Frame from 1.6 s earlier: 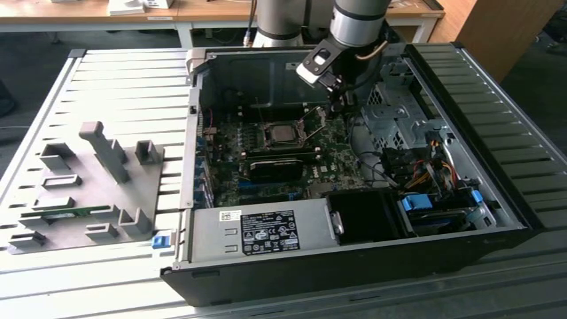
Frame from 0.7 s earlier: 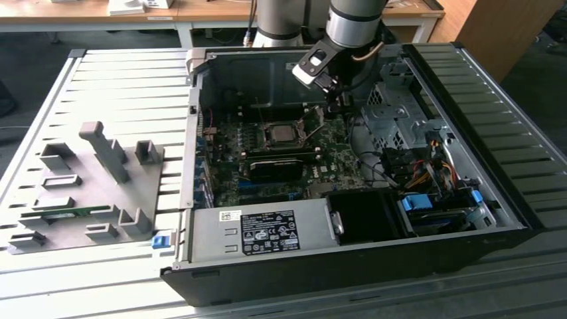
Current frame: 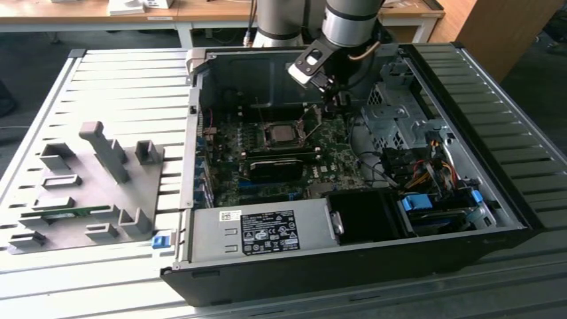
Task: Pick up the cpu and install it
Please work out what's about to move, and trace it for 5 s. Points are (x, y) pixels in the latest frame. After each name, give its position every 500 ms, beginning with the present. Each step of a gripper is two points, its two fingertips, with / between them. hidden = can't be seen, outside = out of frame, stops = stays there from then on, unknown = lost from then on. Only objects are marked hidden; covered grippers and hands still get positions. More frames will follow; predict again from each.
gripper: (327, 118)/(327, 118) (325, 119)/(325, 118) (324, 119)/(324, 118) (324, 119)/(323, 119) (323, 119)/(323, 119) (322, 119)/(321, 119) (320, 119)/(320, 119) stops

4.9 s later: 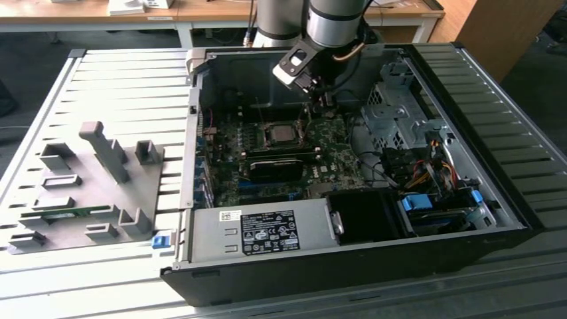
gripper: (316, 119)/(316, 119) (315, 120)/(314, 119) (314, 120)/(314, 119) (312, 120)/(312, 120) (311, 120)/(311, 120) (310, 120)/(310, 120) (308, 120)/(308, 120) stops

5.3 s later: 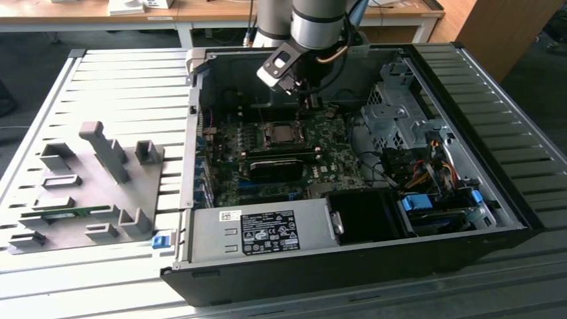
metal CPU socket retention frame: (296, 121) (296, 121) (295, 121) (294, 121) (292, 121) (290, 123) (288, 124) (286, 126) (284, 128) stops
gripper: (304, 121)/(304, 121) (303, 121)/(303, 121) (302, 122)/(302, 121) (300, 122)/(300, 122) (296, 123)/(296, 123) (291, 126)/(291, 126) (287, 129)/(287, 129) (283, 132)/(283, 132) (279, 133)/(279, 133) stops

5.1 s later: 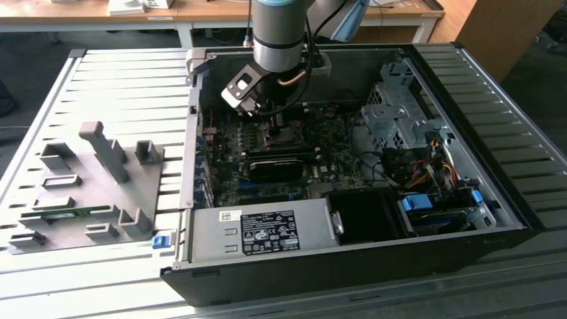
gripper: (276, 136)/(276, 136) (275, 137)/(275, 137) (276, 138)/(276, 137) (278, 137)/(278, 137) (278, 134)/(278, 133) (280, 133)/(280, 133) (284, 133)/(284, 133) stops

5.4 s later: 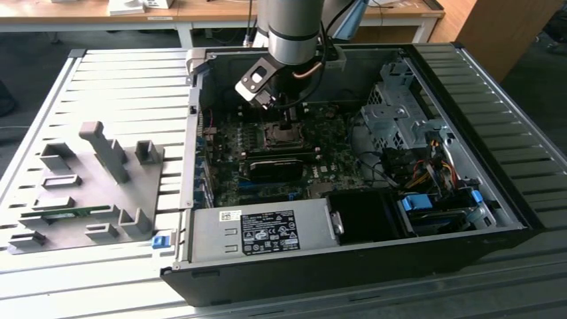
gripper: (286, 131)/(286, 131) (286, 131)/(286, 131) (286, 131)/(286, 131) (287, 130)/(287, 130) (287, 130)/(287, 129) (287, 128)/(287, 128) (287, 127)/(287, 127) (287, 126)/(287, 126) (287, 123)/(287, 123) (287, 119)/(287, 119) (287, 116)/(287, 116)

